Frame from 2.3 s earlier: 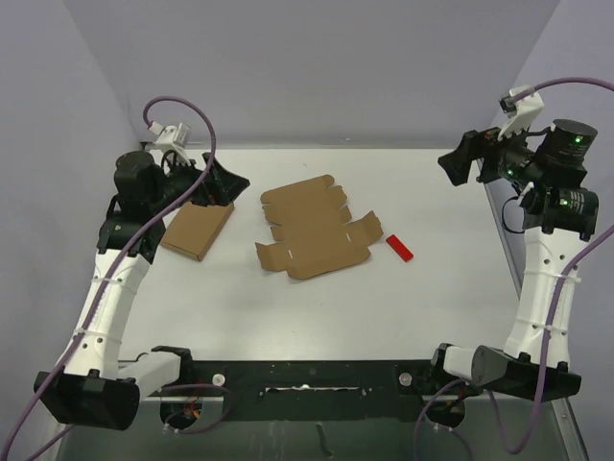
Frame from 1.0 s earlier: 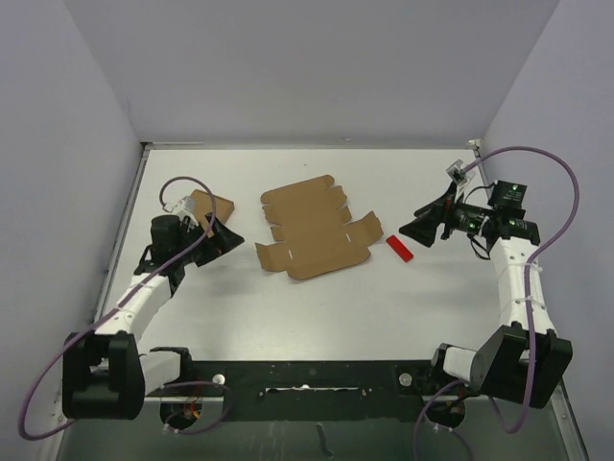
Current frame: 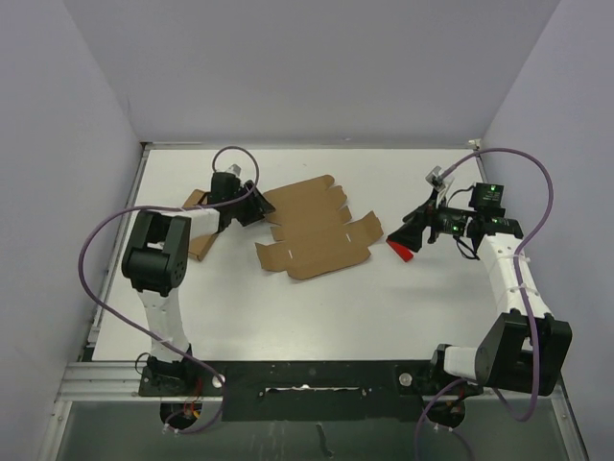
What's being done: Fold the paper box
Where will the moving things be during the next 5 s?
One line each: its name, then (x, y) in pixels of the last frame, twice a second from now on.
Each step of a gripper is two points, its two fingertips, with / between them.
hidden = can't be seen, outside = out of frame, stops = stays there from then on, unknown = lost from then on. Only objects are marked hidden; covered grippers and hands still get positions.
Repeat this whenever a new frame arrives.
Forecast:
brown cardboard box blank: (316, 230) (314, 231) (314, 240) (314, 245) (316, 252) (316, 252) (315, 253) stops
robot's left gripper: (263, 215)/(273, 209) (273, 215)/(274, 214) (271, 215)/(273, 215) (271, 223)/(272, 223) (272, 230)/(274, 230) (267, 230)/(276, 233) (250, 226)/(264, 227) (237, 243)/(256, 237) (247, 241)/(258, 231) (262, 239)/(266, 236) (261, 240)/(265, 239)
robot's right gripper: (389, 236)/(403, 219) (387, 237)/(401, 219) (378, 245)/(389, 227) (370, 250)/(386, 235) (365, 260)/(379, 252) (372, 249)/(373, 248) (374, 247)/(375, 245) (377, 246)/(378, 244) stops

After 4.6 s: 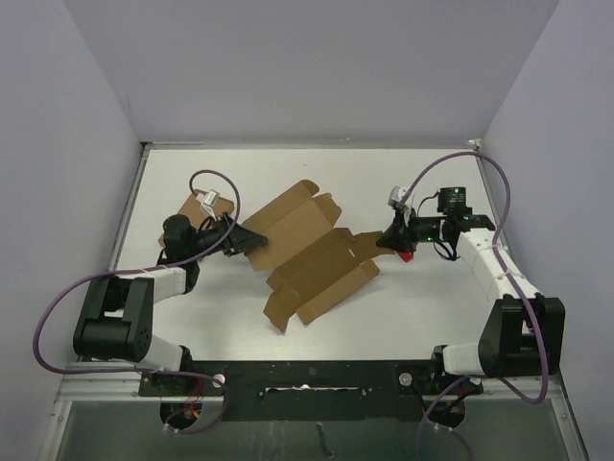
brown cardboard box blank: (311, 255) (311, 255) (312, 256) (315, 260) (316, 263) (321, 263) (324, 262) (324, 260) (329, 267) (328, 269) (325, 265)
robot's left gripper: (263, 240)/(266, 238) (262, 239)/(264, 239) (263, 240)/(264, 240) (273, 243)/(274, 244) (273, 251)/(274, 251) (273, 254)/(274, 255) stops
robot's right gripper: (377, 243)/(377, 241) (377, 243)/(378, 241) (377, 245)/(378, 243) (374, 249)/(378, 239) (380, 252)/(385, 229) (381, 235)/(386, 222) (382, 217)/(384, 212) (370, 234)/(371, 227) (365, 246)/(364, 231) (367, 251)/(366, 234) (364, 252)/(363, 234)

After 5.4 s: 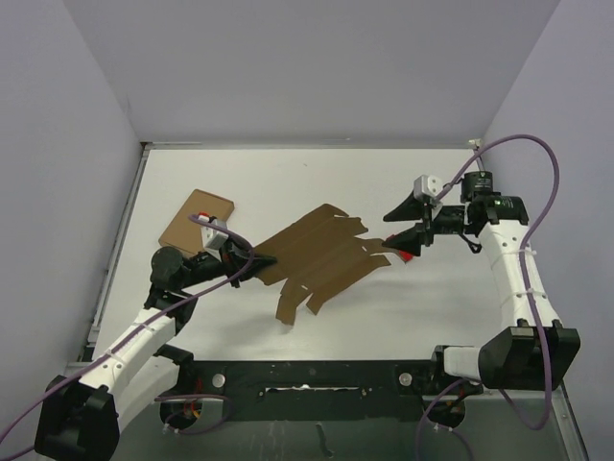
brown cardboard box blank: (322, 260) (324, 263) (324, 263) (323, 261) (318, 259) (311, 259) (301, 262) stops
robot's left gripper: (276, 256)/(277, 258) (277, 258)/(277, 259) (279, 259)/(279, 261) (282, 261)/(282, 263) (280, 255)/(280, 257) (268, 249)/(269, 250) (259, 248)/(260, 248) stops
robot's right gripper: (381, 242)/(382, 220) (369, 243)/(369, 234) (362, 249)/(362, 236) (355, 251)/(355, 246) (357, 258)/(355, 245) (382, 237)/(389, 218) (366, 257)/(367, 254) (367, 262)/(368, 259) (363, 262)/(364, 260) (350, 265)/(351, 263) (344, 273)/(344, 272)

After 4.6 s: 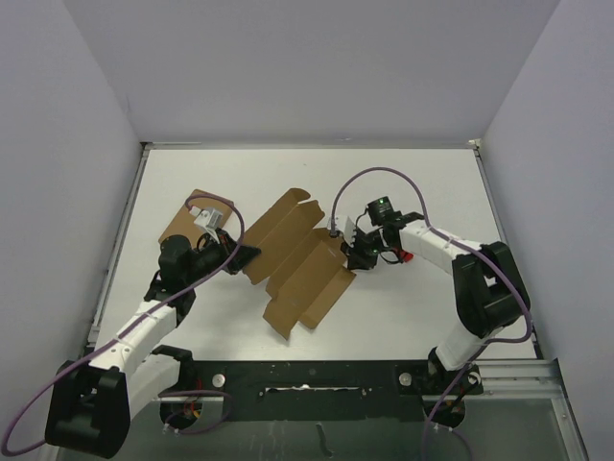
brown cardboard box blank: (296, 262) (297, 263) (299, 264) (302, 258) (302, 247) (311, 228) (323, 215) (331, 211) (339, 207) (340, 206) (343, 211)
robot's left gripper: (259, 248)/(260, 249) (259, 249)/(260, 249) (260, 250)/(261, 251) (259, 243)/(260, 243) (255, 236)/(256, 236) (281, 231)/(282, 231) (300, 219)/(301, 219) (317, 219)/(317, 219) (322, 221)/(323, 221) stops
robot's right gripper: (348, 268)/(349, 266) (344, 275)/(345, 273) (355, 257)/(358, 243) (375, 239)/(385, 224) (362, 241)/(370, 231) (334, 236)/(341, 232) (336, 226)/(343, 228) (343, 219)/(348, 221) (348, 217)/(351, 219) (350, 218)/(350, 218) (354, 218)/(357, 219)

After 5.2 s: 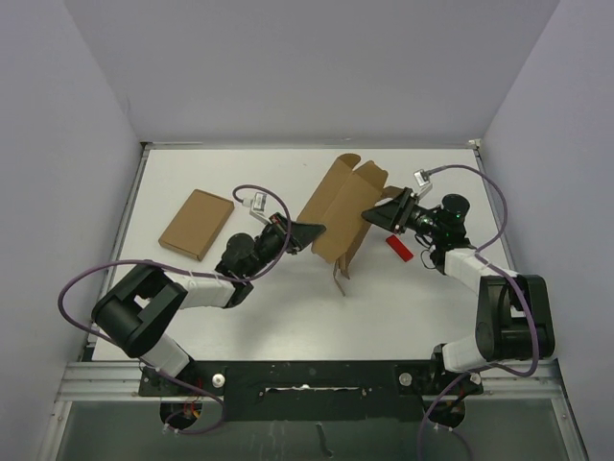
brown cardboard box blank: (344, 214) (349, 214) (344, 213) (322, 224) (303, 242) (299, 250) (298, 252) (298, 252) (298, 251) (298, 251) (301, 257)
robot's left gripper: (324, 226)/(324, 225) (333, 226)/(333, 226) (327, 226)/(327, 225) (285, 217)/(286, 217) (269, 234)/(269, 234) (263, 240)/(263, 240) (262, 240)/(263, 240) (262, 240)/(263, 241) (262, 230)/(263, 231) (266, 238)/(267, 239) (269, 247)/(270, 247)
robot's right gripper: (363, 213)/(366, 216) (370, 211)/(372, 213) (368, 212)/(372, 215) (366, 222)/(369, 212) (364, 234)/(375, 215) (357, 250)/(368, 225) (349, 247)/(357, 227) (352, 234)/(353, 233) (355, 221)/(356, 220) (354, 235)/(354, 234) (355, 251)/(356, 250)

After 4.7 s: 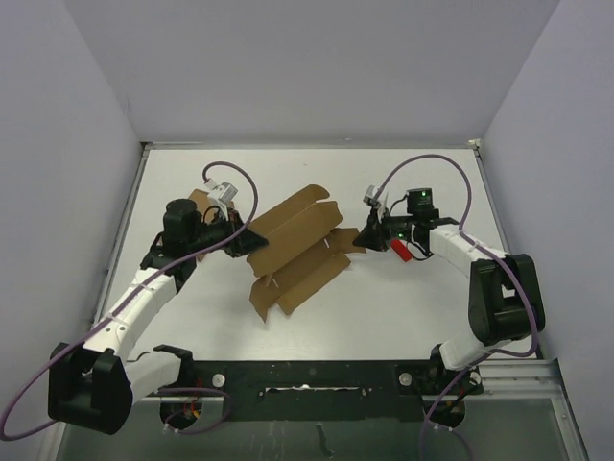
brown cardboard box blank: (298, 251) (303, 259) (309, 267) (315, 275) (316, 276) (315, 274) (312, 266) (308, 255) (305, 251) (301, 247) (297, 246)
robot's left gripper: (267, 240)/(268, 241) (270, 246)/(271, 246) (276, 251)/(277, 252) (281, 257)/(282, 257) (281, 258)/(282, 259) (279, 256)/(280, 256) (278, 249)/(279, 250) (278, 241)/(279, 242) (277, 240)/(278, 241) (275, 229)/(276, 229) (274, 240)/(275, 240)
robot's right gripper: (353, 242)/(354, 241) (358, 254)/(358, 252) (360, 259)/(360, 258) (363, 261)/(364, 256) (365, 257)/(367, 246) (371, 257)/(375, 239) (362, 262)/(364, 232) (364, 252)/(365, 229) (362, 241)/(362, 240) (348, 232)/(349, 230) (347, 236)/(348, 234)

